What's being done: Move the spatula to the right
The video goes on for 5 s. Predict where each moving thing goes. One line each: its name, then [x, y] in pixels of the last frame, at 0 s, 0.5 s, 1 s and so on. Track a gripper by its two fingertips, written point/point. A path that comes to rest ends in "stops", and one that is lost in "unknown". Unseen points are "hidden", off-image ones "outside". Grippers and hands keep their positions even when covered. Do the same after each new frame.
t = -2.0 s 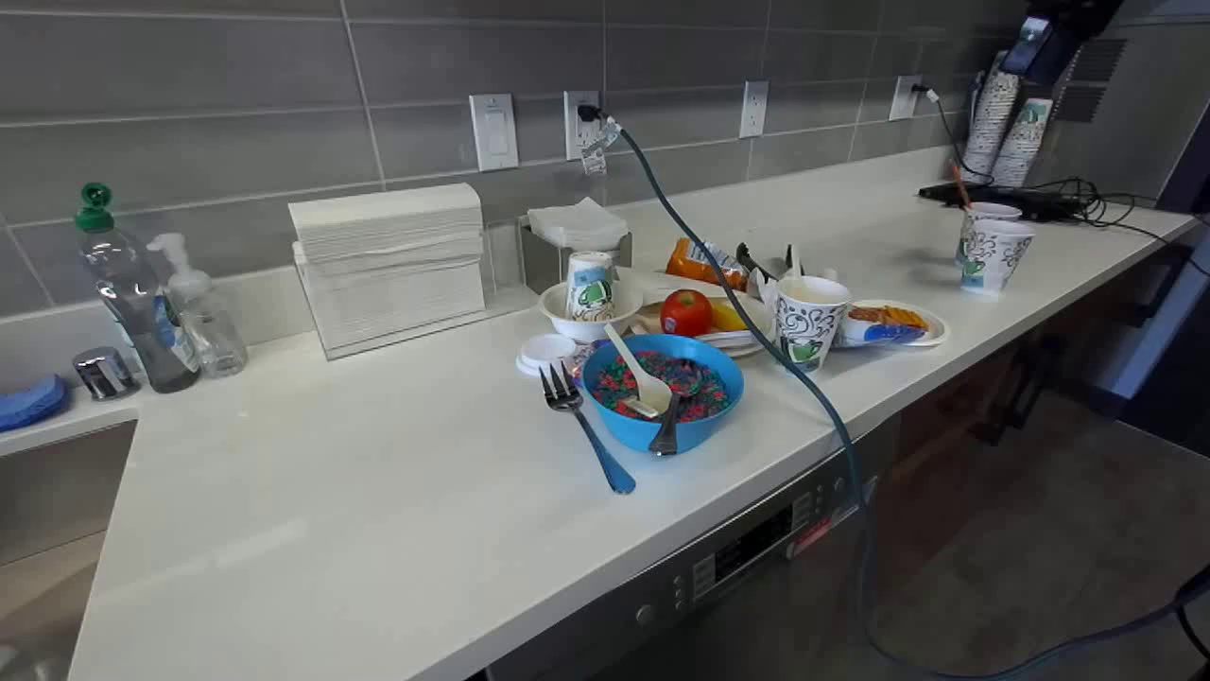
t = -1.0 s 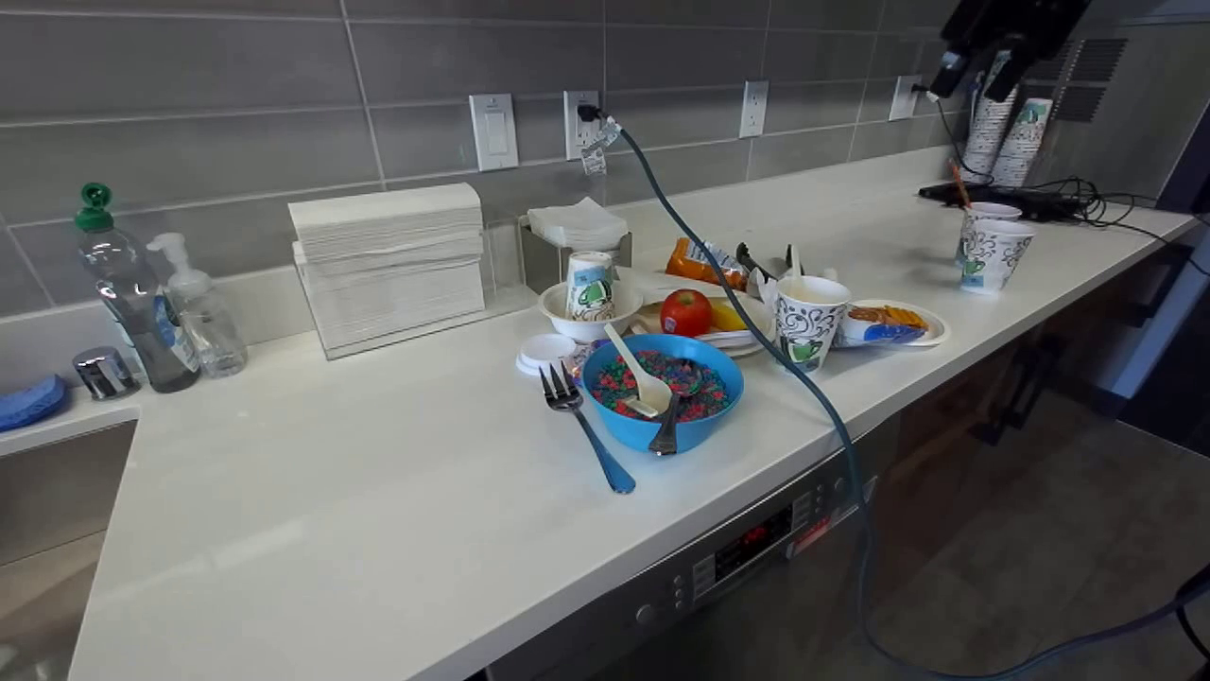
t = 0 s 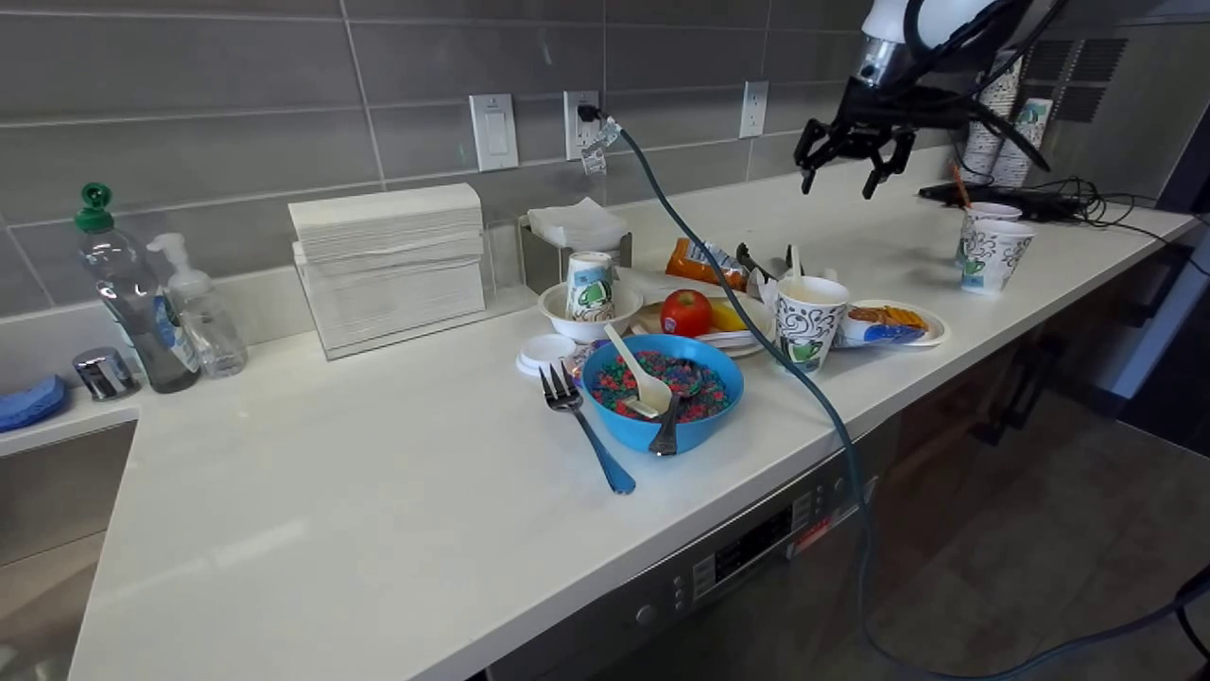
black tongs: [775, 276] [775, 276] [775, 276] [775, 276] [775, 276] [775, 273] [778, 255] [790, 209] [813, 187] [835, 165] [853, 152]
gripper: [863, 196]/[807, 193] [860, 195]/[804, 191] [860, 209]/[806, 206] [843, 243]/[791, 238] [832, 263]/[787, 257] [810, 276]/[795, 274] [802, 263]/[795, 263] [818, 221]/[811, 220] [849, 191]/[843, 190] [881, 164]/[876, 161] [880, 164]/[875, 161]

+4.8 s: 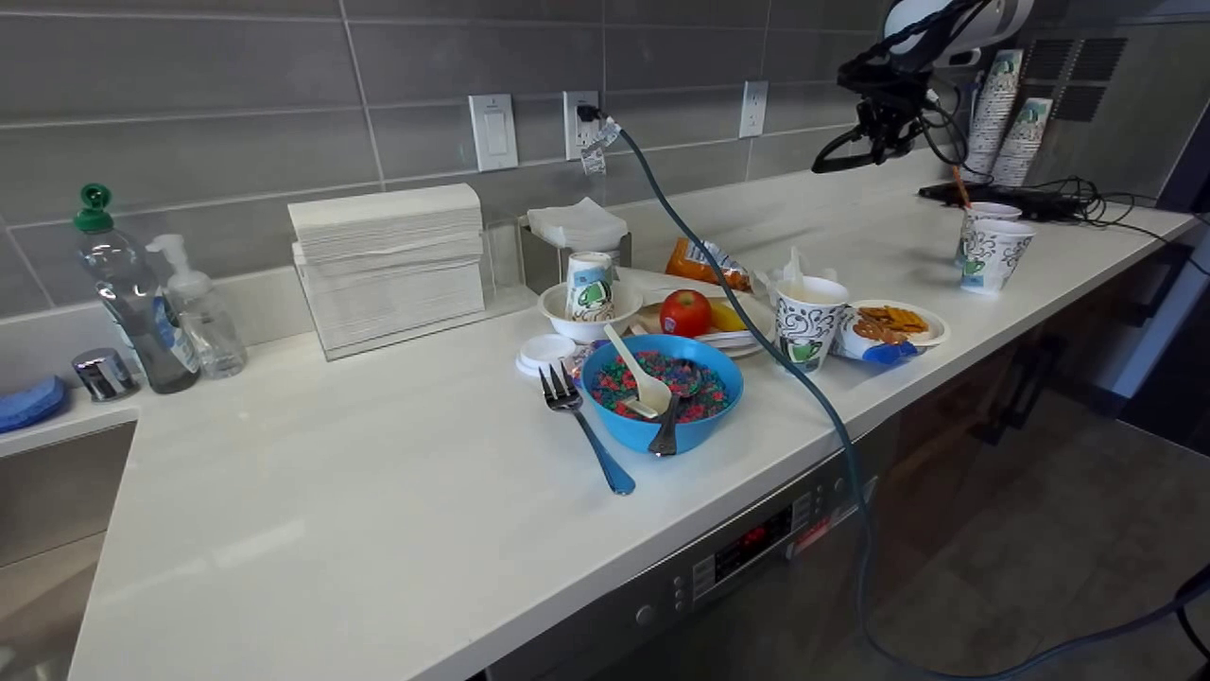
black tongs: [849, 151] [858, 153] [851, 176] [850, 203] [860, 219] [858, 242] stops
gripper: [881, 163]/[875, 161] [886, 165]/[881, 163] [871, 181]/[866, 179] [869, 213]/[865, 212] [882, 225]/[877, 224] [885, 225]/[873, 222] [887, 193]/[853, 186] [910, 159]/[862, 160] [917, 165]/[867, 172] [934, 183]/[885, 194] [939, 201]/[892, 205]

